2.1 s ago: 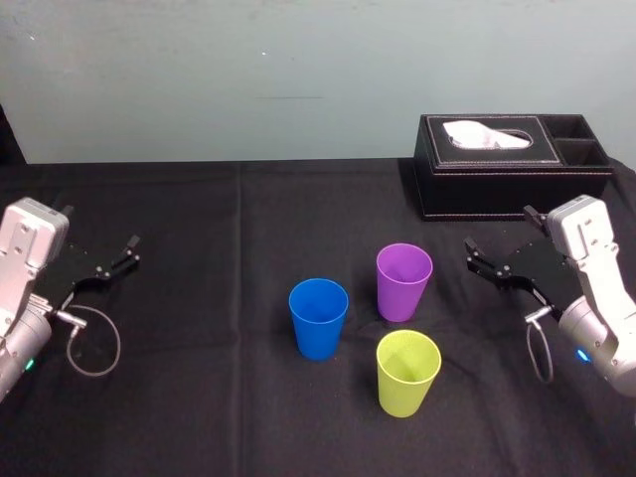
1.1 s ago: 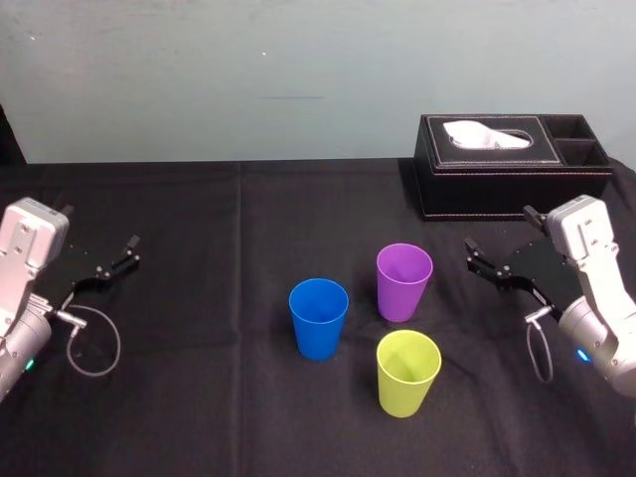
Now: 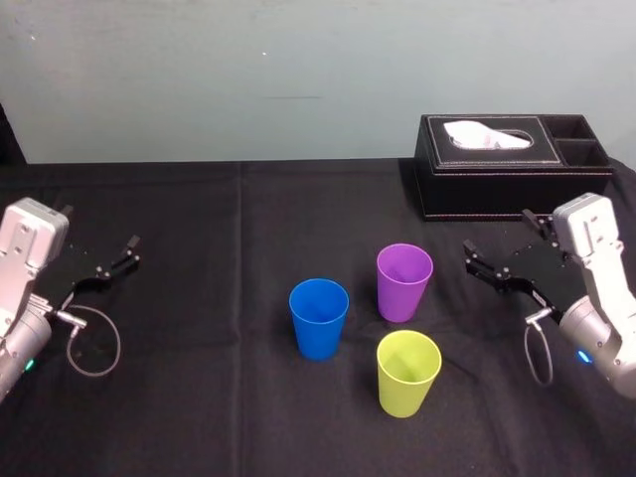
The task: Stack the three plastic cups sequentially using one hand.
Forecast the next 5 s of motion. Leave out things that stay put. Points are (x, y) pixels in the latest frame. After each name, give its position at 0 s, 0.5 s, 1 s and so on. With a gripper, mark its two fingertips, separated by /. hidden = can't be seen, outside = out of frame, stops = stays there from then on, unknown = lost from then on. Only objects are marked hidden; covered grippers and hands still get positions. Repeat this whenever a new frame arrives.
robot's right gripper: (465, 238)/(519, 212) (457, 241)/(510, 213) (465, 250)/(519, 215) (460, 286)/(512, 246) (456, 343)/(505, 298) (437, 386)/(484, 337) (419, 414)/(464, 364) (414, 414)/(459, 366) (409, 411)/(454, 364) (402, 406)/(447, 360) (393, 401)/(438, 357)

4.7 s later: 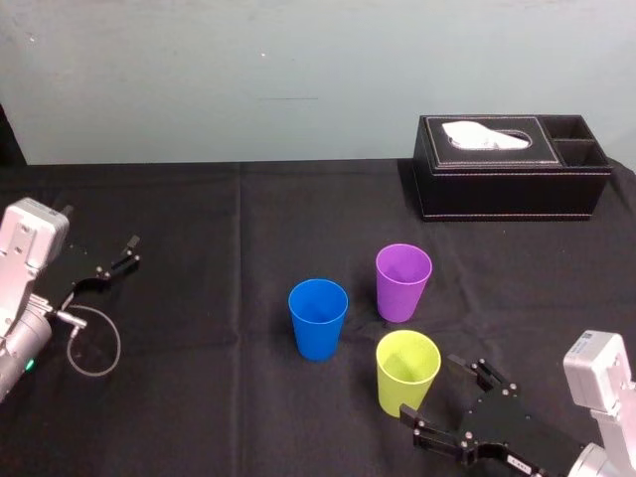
lime green plastic cup: (407, 372) (407, 372) (407, 372) (407, 372) (407, 372) (408, 371) (408, 371) (410, 369) (419, 336) (406, 279) (364, 259)
robot's right gripper: (398, 404)/(443, 359) (392, 397)/(438, 353) (388, 392)/(433, 350) (380, 385)/(425, 344) (372, 380)/(417, 339) (377, 375)/(413, 342) (379, 373)/(412, 343) (379, 372)/(413, 342) (387, 347)/(424, 315) (375, 286)/(414, 250) (329, 262)/(368, 227)

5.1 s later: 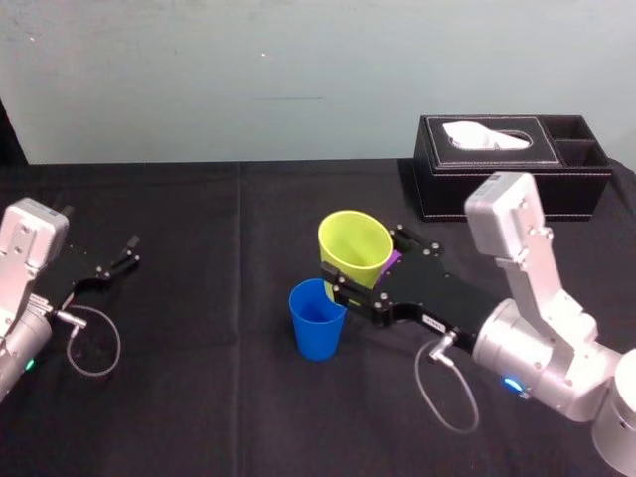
lime green plastic cup: (354, 257) (332, 259) (323, 260) (320, 264) (319, 269) (320, 273) (319, 280) (320, 284) (320, 284) (319, 299) (319, 310)
robot's right gripper: (321, 261)/(360, 226) (301, 261)/(339, 230) (293, 262)/(330, 231) (290, 265)/(327, 234) (289, 271)/(326, 240) (289, 275)/(326, 244) (288, 281)/(325, 251) (290, 284)/(326, 255) (290, 284)/(326, 255) (284, 291)/(333, 251) (286, 289)/(335, 249)

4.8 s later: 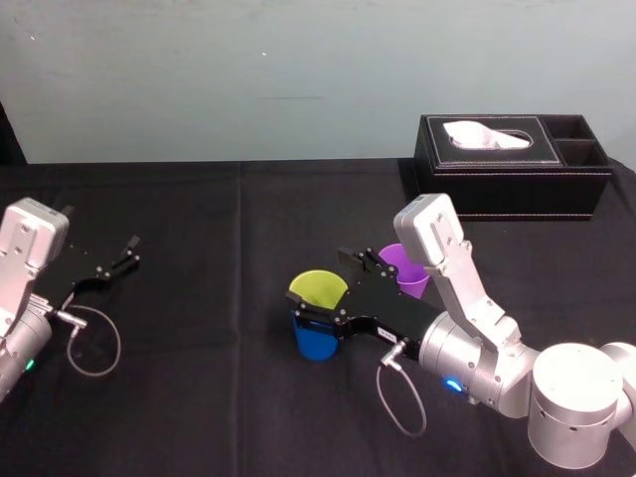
robot's right gripper: (285, 291)/(333, 250) (302, 275)/(353, 235) (362, 267)/(414, 230) (399, 281)/(451, 248) (398, 309)/(448, 279) (397, 317)/(447, 288) (394, 312)/(444, 285) (391, 300)/(440, 274) (385, 294)/(434, 269) (379, 291)/(427, 266) (374, 285)/(422, 261)

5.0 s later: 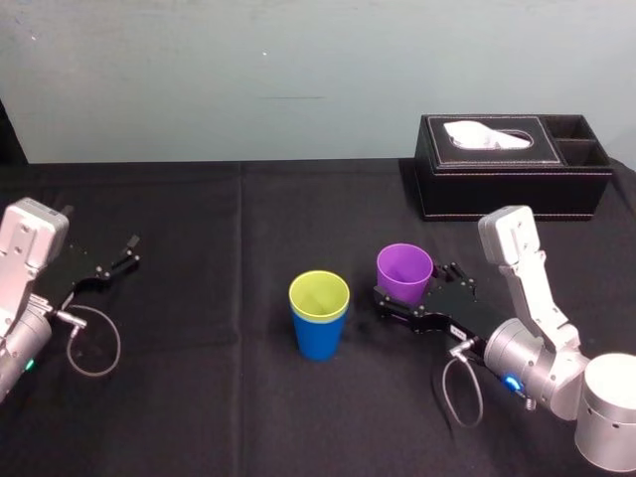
purple plastic cup: (403, 281) (403, 281) (402, 281) (400, 280) (403, 269) (408, 254) (389, 242) (355, 232) (330, 243) (324, 252) (322, 260)
robot's right gripper: (374, 285)/(422, 261) (373, 286)/(421, 261) (379, 282)/(415, 263) (380, 281)/(414, 263) (382, 278)/(417, 260) (389, 258)/(425, 240) (374, 239)/(411, 217) (333, 236)/(371, 210) (307, 249)/(345, 222) (302, 258)/(339, 231) (300, 265)/(336, 238)

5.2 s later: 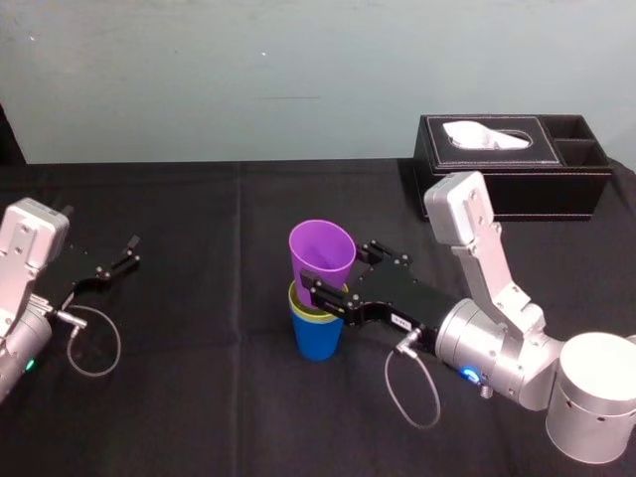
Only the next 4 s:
purple plastic cup: (321, 263) (321, 271) (321, 277) (320, 291) (319, 303) stops
robot's right gripper: (300, 268)/(336, 242) (299, 276)/(335, 250) (301, 283)/(336, 257) (298, 285)/(340, 254) (295, 288)/(344, 251) (307, 276)/(358, 240) (363, 264)/(415, 231) (397, 288)/(448, 256) (395, 285)/(446, 253)

